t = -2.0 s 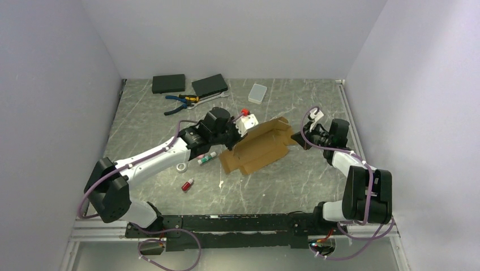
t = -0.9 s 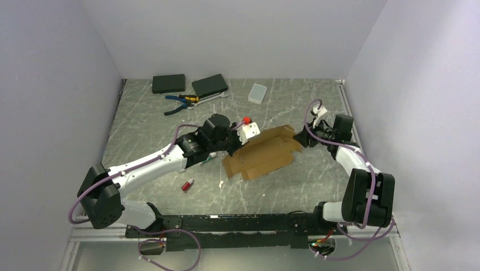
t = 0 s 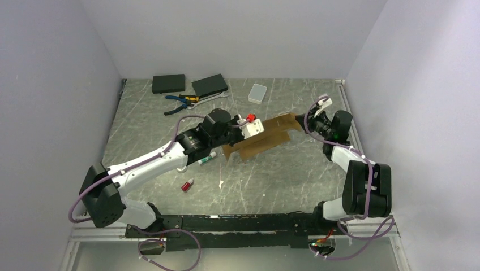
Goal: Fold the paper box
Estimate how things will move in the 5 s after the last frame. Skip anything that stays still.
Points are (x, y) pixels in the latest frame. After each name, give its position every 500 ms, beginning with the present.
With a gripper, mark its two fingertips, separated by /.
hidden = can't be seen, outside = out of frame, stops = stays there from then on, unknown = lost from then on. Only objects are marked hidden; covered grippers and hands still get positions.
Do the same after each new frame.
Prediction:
brown cardboard box: (262, 137) (260, 140) (260, 147) (261, 147) (262, 147) (262, 147) (260, 147) (258, 147) (257, 148) stops
robot's left gripper: (247, 128)/(247, 128) (248, 133)/(248, 133) (248, 140)/(248, 140) (248, 143)/(248, 143) (247, 147)/(247, 147) stops
robot's right gripper: (296, 116)/(296, 116) (294, 124)/(294, 124) (290, 134)/(291, 134) (288, 144)/(291, 141) (296, 146)/(302, 140) (296, 124)/(298, 123) (288, 128)/(290, 127) (284, 132)/(286, 131) (282, 135)/(285, 134) (280, 139)/(284, 136) (279, 140)/(283, 138)

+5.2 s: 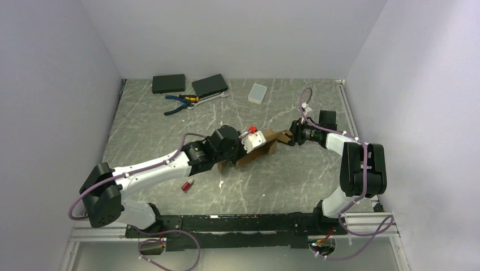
brown cardboard box: (253, 147) (251, 147) (248, 144) (246, 142) (245, 139) (243, 137) (242, 136) (243, 136) (243, 135) (244, 133) (244, 130)
robot's left gripper: (247, 149)/(247, 149) (246, 148)/(246, 148) (244, 146)/(244, 146) (241, 144)/(241, 144) (239, 143)/(239, 143) (236, 141)/(236, 141) (236, 141)/(236, 141) (236, 140)/(236, 140) (236, 140)/(236, 140) (234, 138)/(234, 138) (222, 127)/(235, 135)
robot's right gripper: (278, 140)/(282, 138) (274, 139)/(278, 139) (268, 139)/(274, 139) (266, 138)/(271, 137) (262, 136)/(266, 135) (259, 135)/(264, 132) (258, 133)/(264, 129) (257, 134)/(263, 129) (255, 133)/(258, 131) stops

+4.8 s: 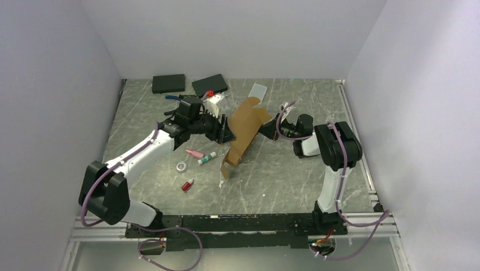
brown cardboard box: (244, 130) (245, 130) (254, 142) (263, 154) (267, 160) (266, 161) (265, 159) (265, 158) stops
robot's left gripper: (227, 132)/(235, 137) (209, 120)/(225, 130) (197, 128)/(214, 136) (202, 151)/(217, 153) (204, 154)/(219, 156) (205, 154)/(219, 155) (211, 156)/(225, 156) (223, 165)/(238, 164) (231, 158)/(244, 154) (232, 163)/(241, 159) (241, 153)/(241, 153)
robot's right gripper: (256, 129)/(257, 128) (260, 133)/(260, 133) (271, 134)/(271, 134) (293, 152)/(293, 152) (295, 155)/(296, 155) (293, 160)/(295, 159) (293, 158)/(295, 156) (289, 157)/(293, 155) stops

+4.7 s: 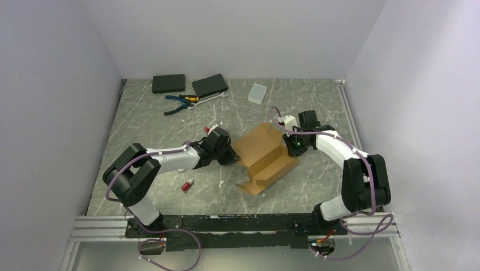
robot's left gripper: (239, 158)/(239, 158) (246, 151)/(246, 151) (242, 145)/(242, 145) (245, 143)/(245, 143) (244, 144)/(244, 144) (244, 144)/(244, 144) (246, 142)/(246, 142) (241, 140)/(241, 140) (243, 141)/(243, 141) stops
robot's right gripper: (289, 154)/(291, 153) (287, 154)/(291, 151) (287, 154)/(292, 150) (286, 155)/(293, 151) (287, 154)/(287, 154) (285, 154)/(289, 151) (283, 154)/(289, 151) (291, 146)/(303, 135) (290, 142)/(301, 129) (284, 132)/(289, 116) (277, 132)/(277, 129)

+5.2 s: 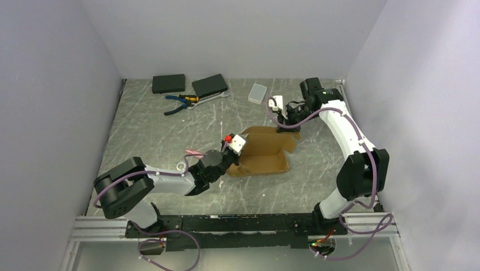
robot's left gripper: (245, 141)/(246, 141) (222, 140)/(237, 147) (208, 162)/(219, 163) (216, 155)/(224, 155) (226, 154)/(232, 154) (230, 153)/(236, 153) (230, 149)/(236, 149) (229, 151)/(235, 149) (225, 152)/(233, 150) (212, 151)/(219, 149) (222, 150)/(228, 149)

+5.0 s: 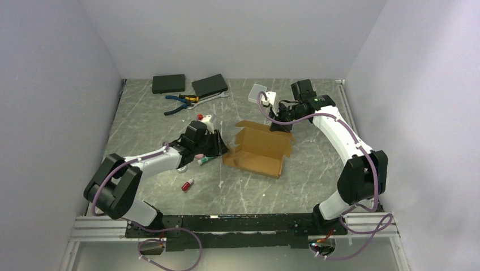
robot's left gripper: (223, 150)/(228, 150) (224, 152)/(224, 152) (230, 155)/(230, 155) (235, 152)/(235, 152) (234, 152)/(234, 152) (232, 153)/(232, 153) (233, 153)/(233, 153) (231, 153)/(231, 153) (235, 150)/(235, 150) (241, 151)/(242, 151) (231, 149)/(238, 151)

